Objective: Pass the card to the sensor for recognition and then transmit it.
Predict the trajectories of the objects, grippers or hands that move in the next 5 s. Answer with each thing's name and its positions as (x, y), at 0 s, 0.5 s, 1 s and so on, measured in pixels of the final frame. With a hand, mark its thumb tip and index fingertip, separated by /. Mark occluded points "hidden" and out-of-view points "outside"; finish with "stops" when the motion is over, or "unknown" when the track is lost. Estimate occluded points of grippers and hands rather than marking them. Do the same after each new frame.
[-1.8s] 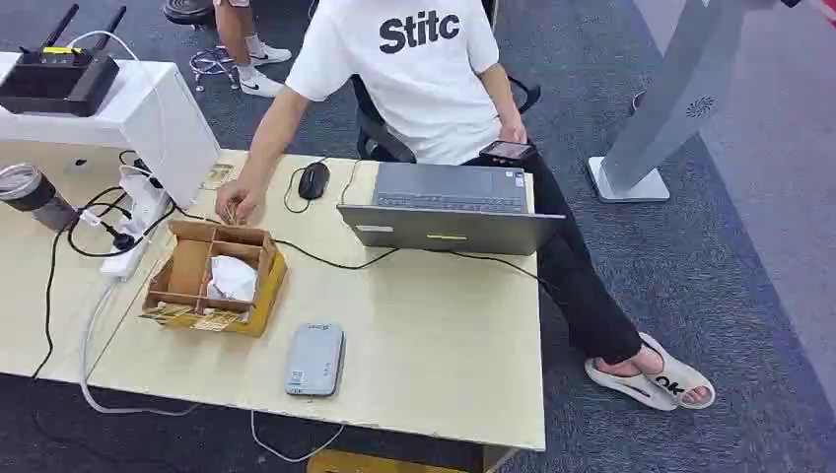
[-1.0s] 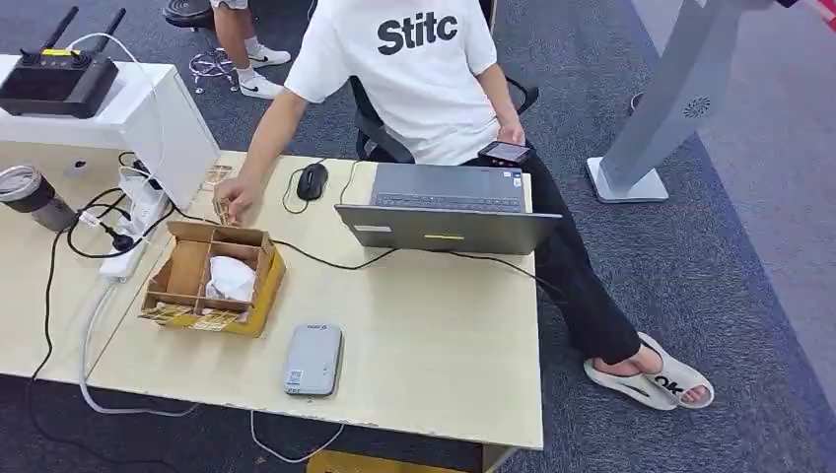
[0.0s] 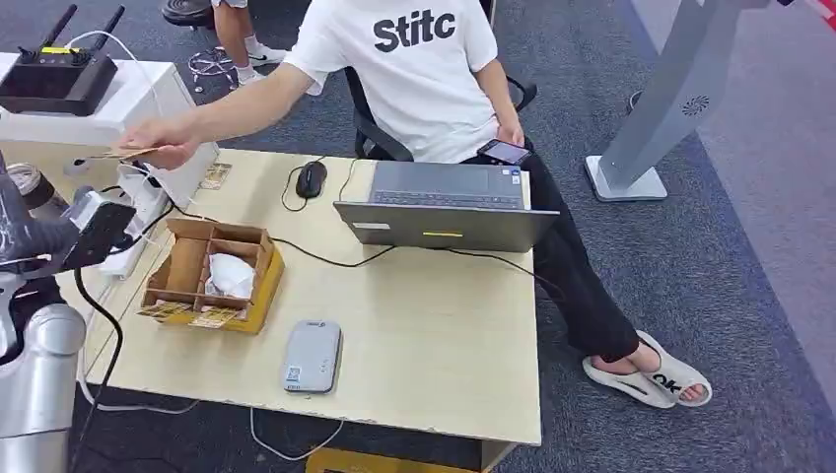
yellow printed card: (131, 153) (129, 186) (135, 181) (138, 179) hidden hidden hidden hidden hidden (296, 338) (264, 300)
robot hand: (86, 195)/(0, 154) (118, 204)/(47, 116) (128, 198)/(97, 147) (150, 200)/(144, 174) (190, 215)/(189, 198) (226, 237)/(228, 225) (255, 269)/(258, 257) (284, 302)/(288, 290) (299, 327)/(303, 315) (289, 332)/(294, 321) (256, 299)/(260, 287)
human hand on the left: (121, 145)/(123, 155) (135, 176)/(115, 175) (144, 171)/(123, 169) (176, 172)/(156, 172) (239, 185)/(225, 191) (278, 193)/(268, 203) (281, 195)/(271, 205) (284, 197)/(274, 207) (287, 199)/(276, 208) (287, 199)/(278, 208) (271, 196)/(264, 206)

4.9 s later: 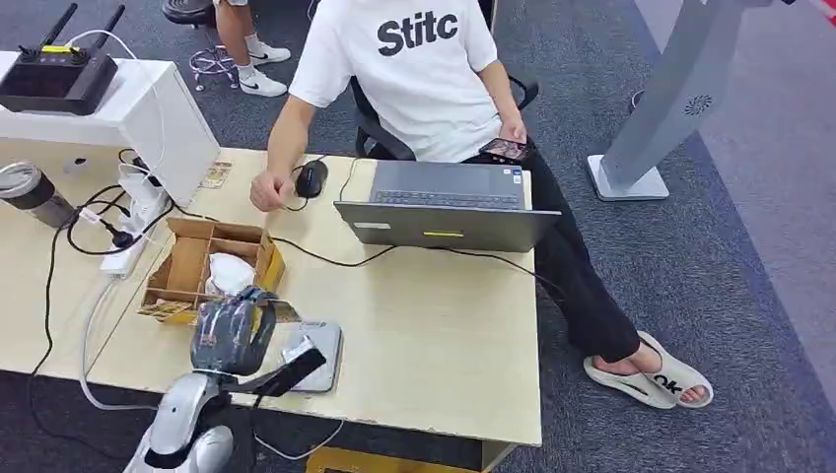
yellow printed card: (277, 311) (212, 258) (147, 205) (147, 155) (206, 144) (209, 171) stops
robot hand: (269, 308)/(273, 297) (204, 262)/(206, 247) (138, 215)/(139, 197) (130, 192)/(108, 151) (187, 203)/(129, 129) (211, 250)/(169, 167) (217, 324)/(214, 230) (203, 345)/(217, 261) (192, 363)/(215, 287) (187, 376)/(202, 304) (186, 364)/(196, 293)
human hand on the left: (285, 199)/(277, 208) (215, 187)/(214, 197) (146, 176)/(150, 187) (146, 152)/(146, 158) (208, 141)/(195, 146) (209, 169)/(194, 178) (218, 187)/(203, 189) (231, 202)/(211, 207) (238, 214)/(216, 222) (235, 221)/(217, 231) (232, 226)/(214, 235)

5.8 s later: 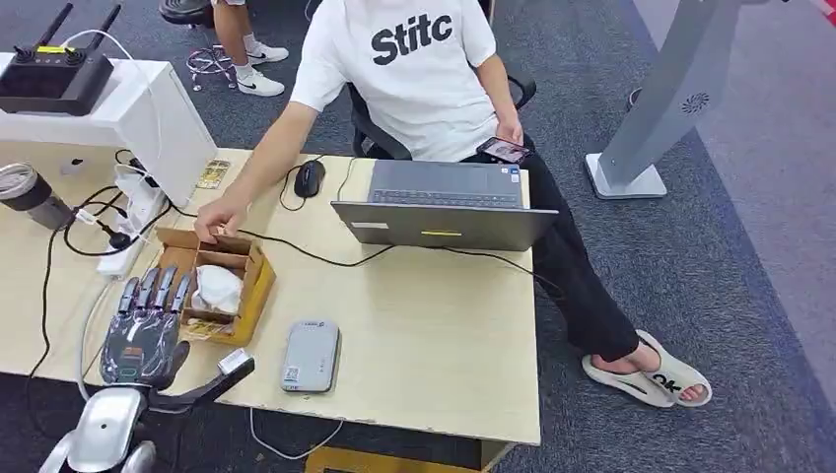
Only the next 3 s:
yellow printed card: (200, 328) (193, 331) (192, 327) (158, 298) (82, 238) (99, 202) (178, 180)
robot hand: (186, 345)/(187, 276) (186, 340)/(189, 306) (184, 333)/(189, 318) (149, 306)/(150, 289) (71, 248)/(68, 224) (88, 212)/(86, 188) (169, 189)/(171, 171)
human hand on the left: (227, 234)/(209, 242) (223, 238)/(204, 246) (223, 238)/(204, 247) (205, 222)/(187, 234) (146, 188)/(141, 206) (144, 175)/(144, 193) (179, 178)/(179, 189)

